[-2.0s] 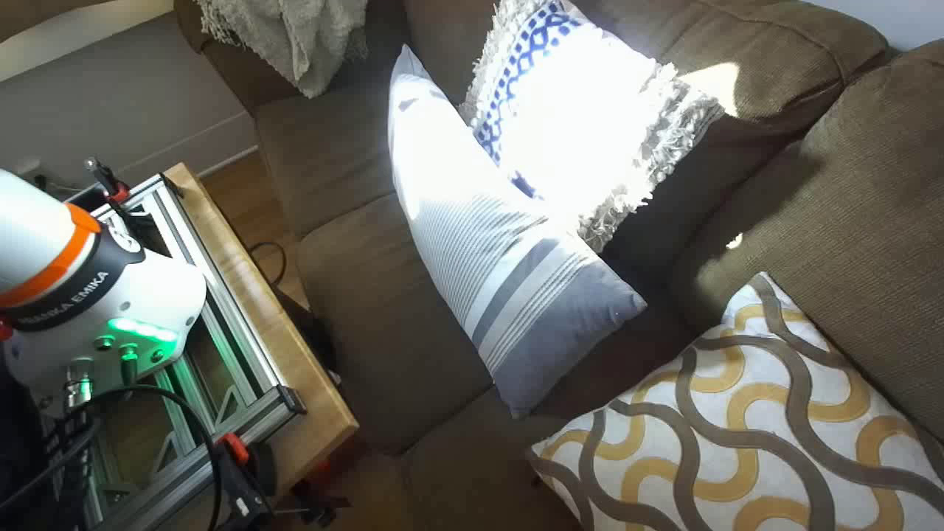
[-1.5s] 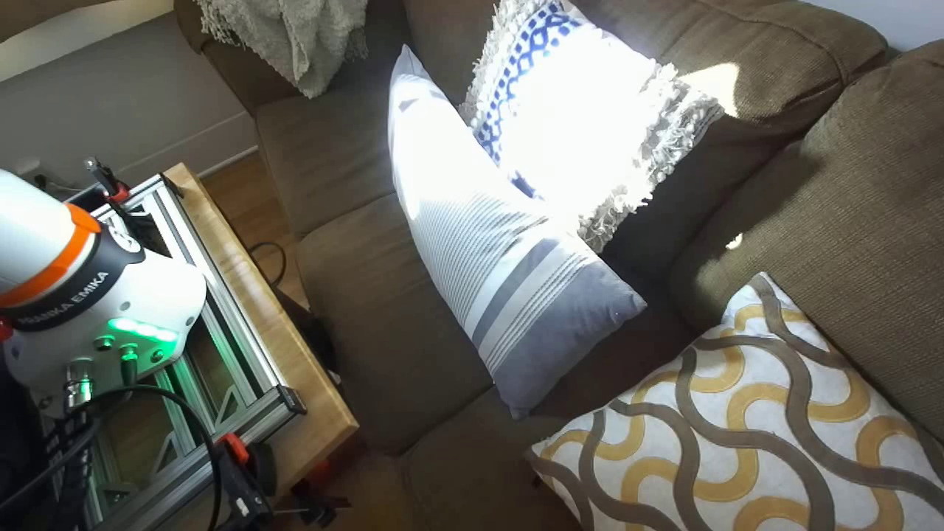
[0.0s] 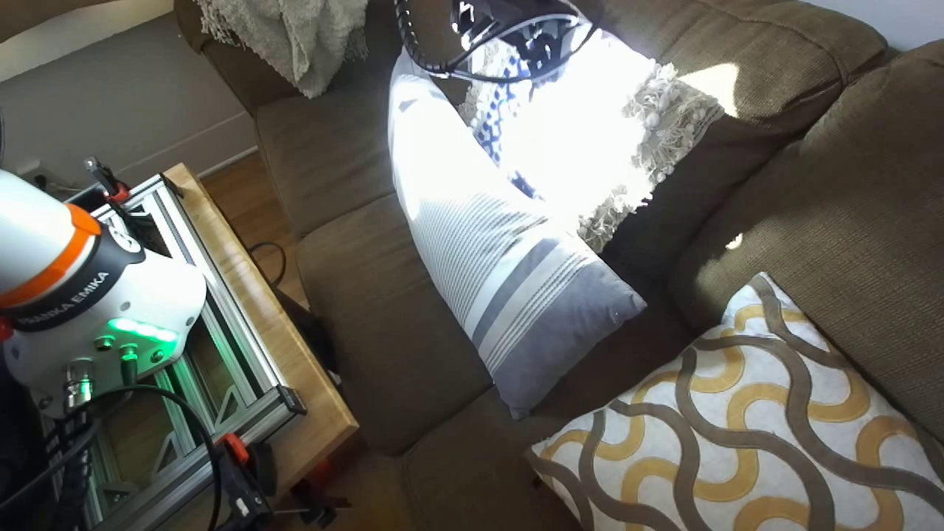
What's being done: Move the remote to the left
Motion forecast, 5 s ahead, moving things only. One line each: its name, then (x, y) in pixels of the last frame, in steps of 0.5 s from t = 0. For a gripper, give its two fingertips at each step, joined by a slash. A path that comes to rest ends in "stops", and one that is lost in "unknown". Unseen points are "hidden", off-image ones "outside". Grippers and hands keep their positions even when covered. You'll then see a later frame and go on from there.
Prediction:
gripper: (533, 101)/(479, 72) (529, 128)/(479, 96) (532, 156)/(487, 123) (531, 191)/(492, 157) (535, 202)/(500, 167) (535, 206)/(502, 171) (534, 209)/(501, 174) (536, 211)/(503, 176) (527, 210)/(506, 187) (526, 208)/(509, 189) (537, 185)/(517, 167)

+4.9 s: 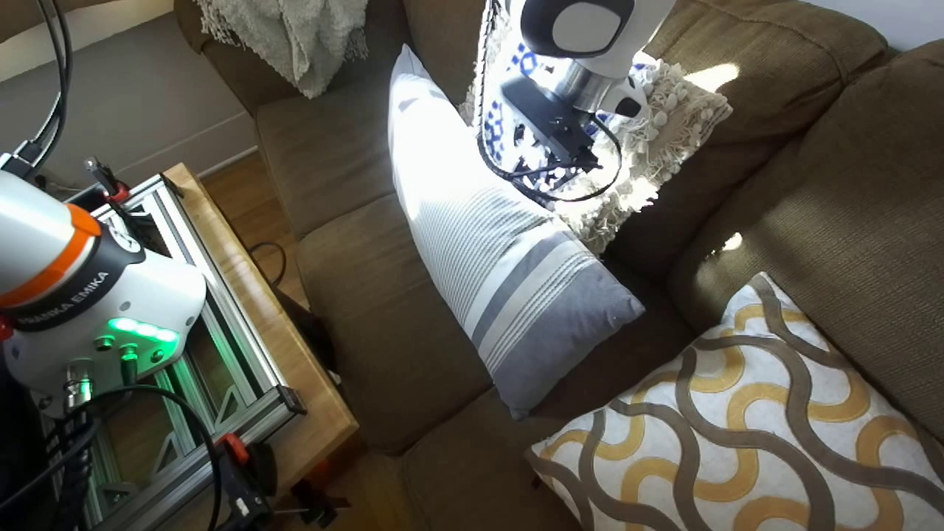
black remote control: (527, 189) (529, 156) (521, 106) (486, 73) (423, 41) (394, 48) (365, 55) (339, 64) (354, 95) (356, 108) hidden
gripper: (534, 195)/(516, 176) (540, 150)/(518, 133) (531, 90)/(507, 74) (504, 29)/(479, 15) outside (375, 4)/outside (353, 21)/(330, 2) (356, 40)/(335, 25) (371, 69)/(351, 58) (368, 87)/(347, 78) (376, 90)/(340, 74)

